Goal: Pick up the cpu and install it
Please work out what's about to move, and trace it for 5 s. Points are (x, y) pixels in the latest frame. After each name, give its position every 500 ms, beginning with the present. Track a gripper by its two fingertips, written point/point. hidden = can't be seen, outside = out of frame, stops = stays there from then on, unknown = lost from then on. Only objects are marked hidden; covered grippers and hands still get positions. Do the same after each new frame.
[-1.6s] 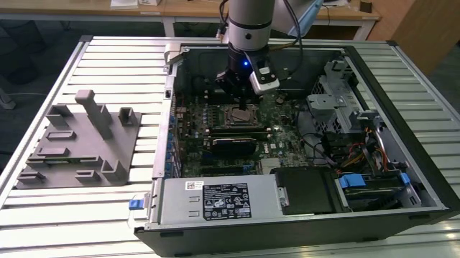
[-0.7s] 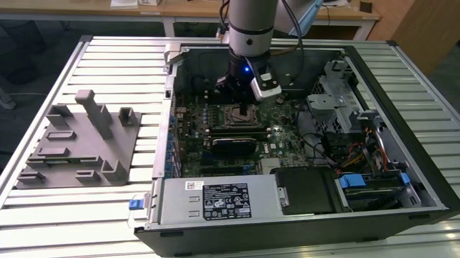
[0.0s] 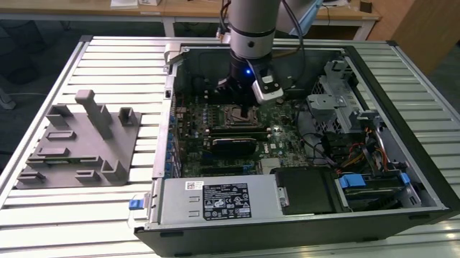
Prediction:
gripper: (244, 115)/(243, 115) (245, 117)/(245, 117) (246, 118)/(246, 118) (246, 120)/(246, 120) (246, 121)/(246, 121) (245, 121)/(244, 121) (243, 121)/(242, 121) (242, 121)/(242, 121) (238, 121)/(238, 121) stops

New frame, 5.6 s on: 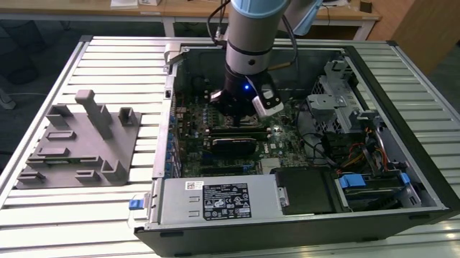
gripper: (235, 124)/(235, 124) (232, 124)/(232, 124) (230, 123)/(230, 123) (230, 124)/(229, 124) (229, 126)/(229, 126) (228, 124)/(228, 124) (227, 124)/(227, 124) stops

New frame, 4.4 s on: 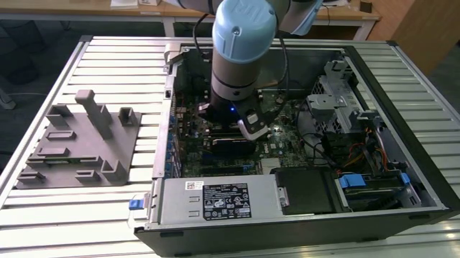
gripper: (224, 126)/(224, 126) (224, 124)/(224, 124) (224, 124)/(224, 124) (223, 123)/(223, 123) (223, 120)/(223, 120) (223, 119)/(223, 119) (223, 117)/(223, 117) (223, 113)/(223, 113) stops

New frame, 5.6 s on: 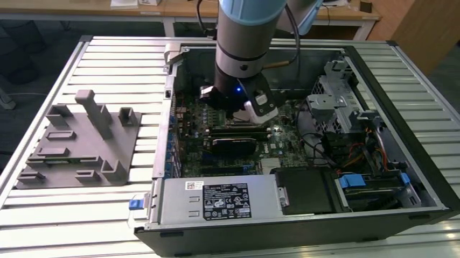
gripper: (229, 115)/(228, 115) (233, 116)/(233, 116) (234, 116)/(234, 116) (236, 118)/(235, 118) (235, 120)/(235, 120) (233, 121)/(233, 121) (230, 123)/(230, 123) (229, 124)/(228, 124) (227, 123)/(227, 123) stops

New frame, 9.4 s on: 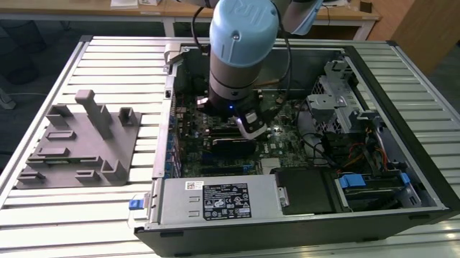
gripper: (223, 118)/(223, 118) (224, 115)/(223, 115) (224, 113)/(224, 113) (224, 115)/(224, 115) (226, 118)/(226, 118) (228, 118)/(228, 118) (230, 117)/(230, 117) (233, 116)/(233, 116) (236, 115)/(235, 115) (238, 114)/(238, 114) (240, 113)/(240, 113)

